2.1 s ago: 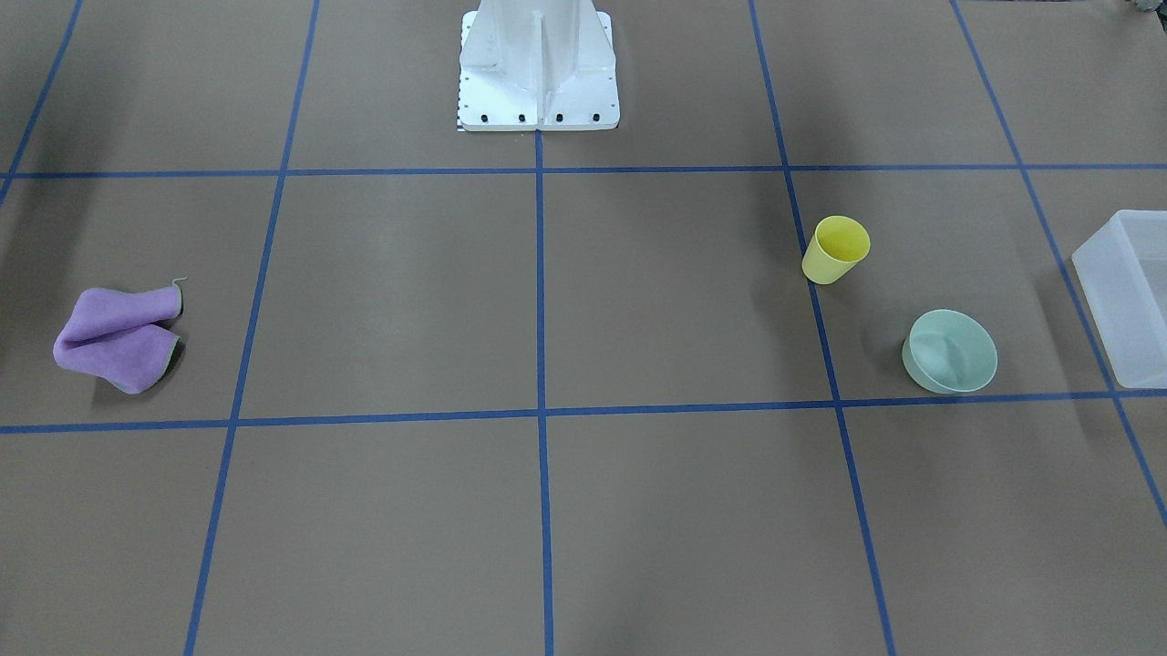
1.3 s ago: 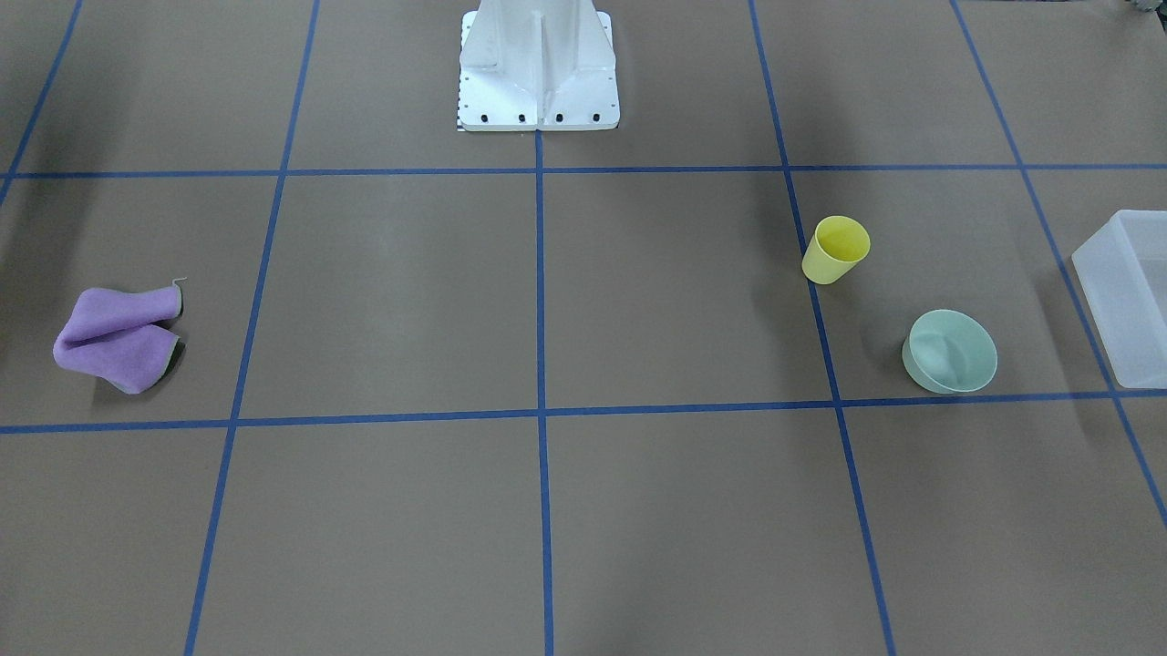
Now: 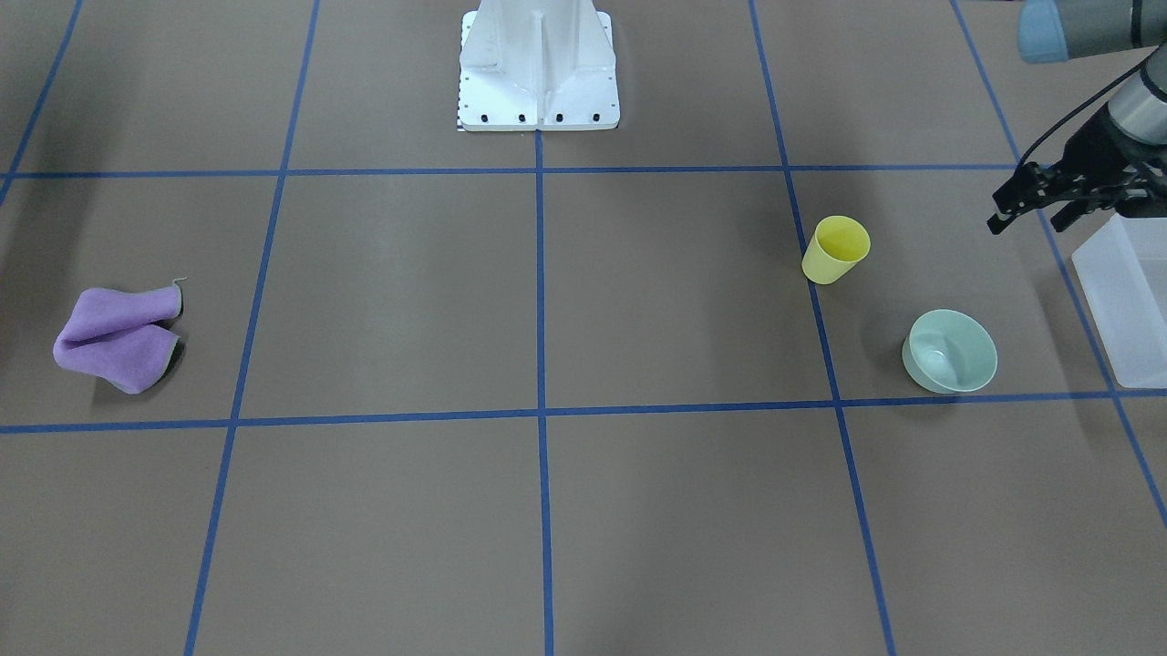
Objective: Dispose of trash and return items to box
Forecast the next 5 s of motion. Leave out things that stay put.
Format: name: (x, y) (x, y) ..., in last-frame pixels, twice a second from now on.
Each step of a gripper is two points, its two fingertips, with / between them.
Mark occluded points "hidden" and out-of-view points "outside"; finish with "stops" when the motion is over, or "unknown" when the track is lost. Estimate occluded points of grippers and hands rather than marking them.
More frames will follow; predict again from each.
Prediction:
yellow cup: (835, 250) (835, 250) (834, 246) (832, 236) (830, 226) (931, 225) (1051, 239) (1163, 255) hidden hidden hidden
robot's left gripper: (1056, 230)/(995, 231) (938, 243)/(880, 247) (898, 243)/(842, 246) (866, 247)/(854, 248) (852, 228)/(851, 228) (947, 223)/(946, 222) (1156, 236)/(1154, 235) outside outside outside outside
robot's right gripper: outside outside outside outside outside outside outside (18, 295)/outside (44, 303)/outside (56, 310)/outside (91, 329)/(23, 341)

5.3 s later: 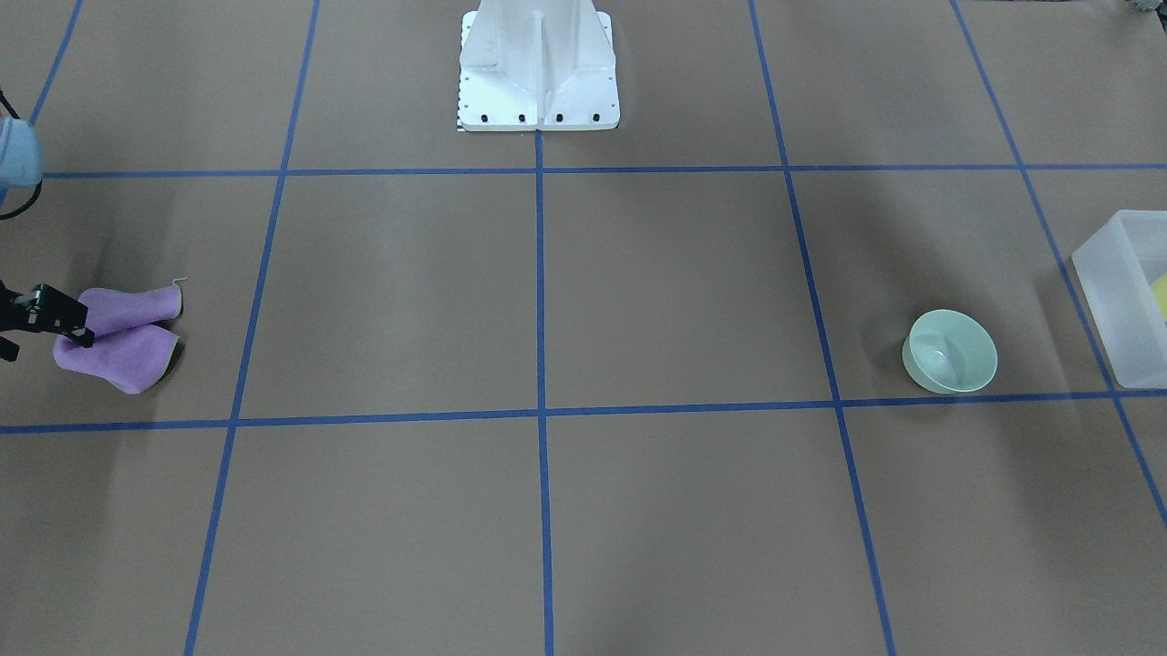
mint green bowl: (950, 352) (950, 352) (950, 352) (950, 352) (950, 352) (950, 352) (950, 352) (950, 352) (949, 352) (946, 353) (994, 339)
purple cloth: (119, 337) (82, 326) (45, 314) (8, 303) hidden hidden hidden hidden hidden hidden hidden
robot's left gripper: outside outside outside (1149, 294)/(1093, 298) (1056, 300)/(999, 310) (1033, 304)/(977, 315) (1024, 320)/(966, 332) (1031, 335)/(975, 345) (1033, 345)/(984, 355) (996, 349)/(962, 356) (969, 343)/(968, 343)
robot's right gripper: (99, 338)/(31, 349) (105, 345)/(54, 352) (68, 331)/(67, 331) outside outside outside outside outside outside stops

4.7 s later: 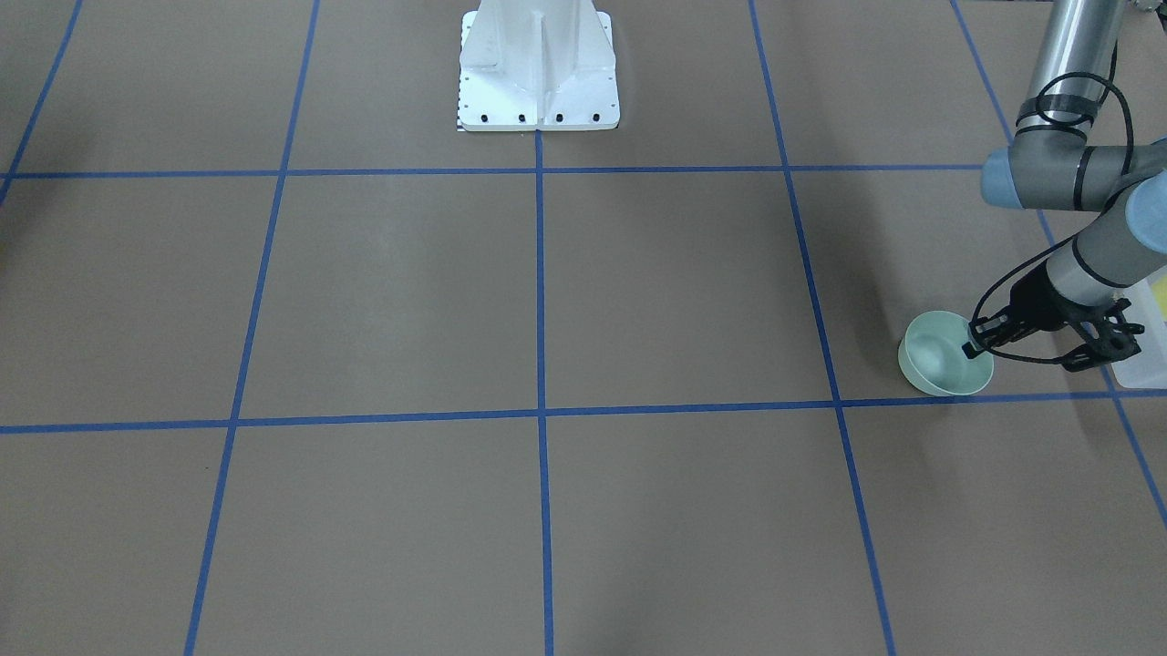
mint green bowl: (945, 354) (1033, 327) (1121, 301) (1165, 288) hidden hidden hidden hidden hidden hidden hidden
robot's left gripper: (973, 353)/(965, 355) (1018, 334)/(1017, 334) outside outside outside outside outside outside outside outside outside

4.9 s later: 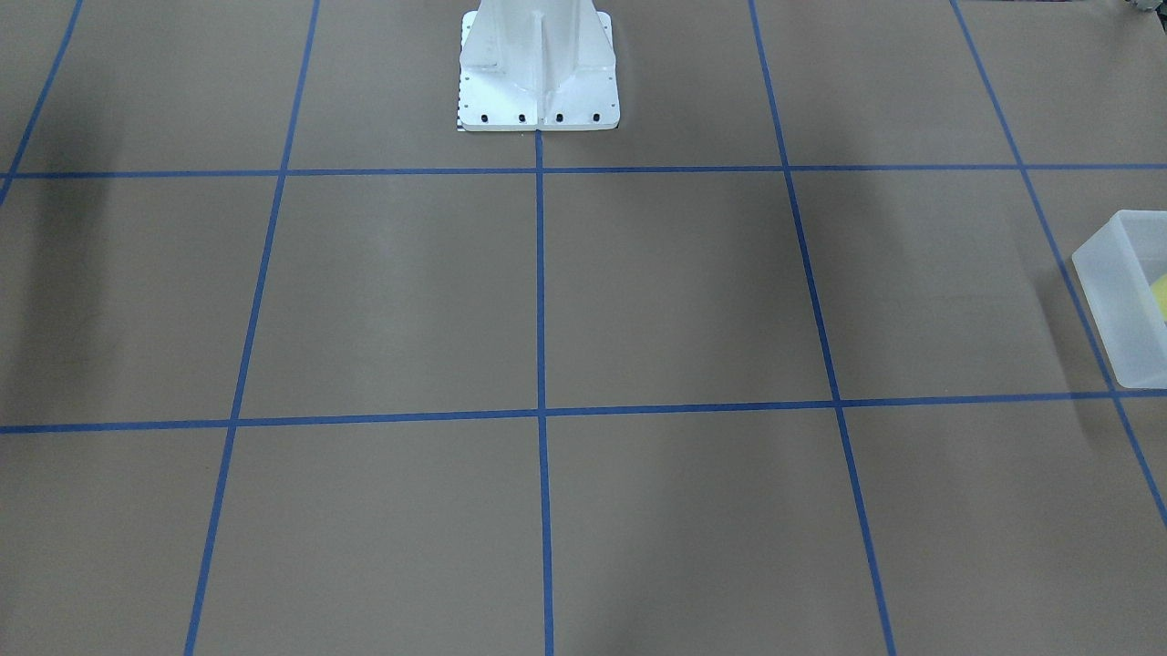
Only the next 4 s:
robot's left gripper: outside outside outside outside outside outside/(1141, 202) outside/(1145, 193) outside/(1152, 182) outside/(1154, 183)

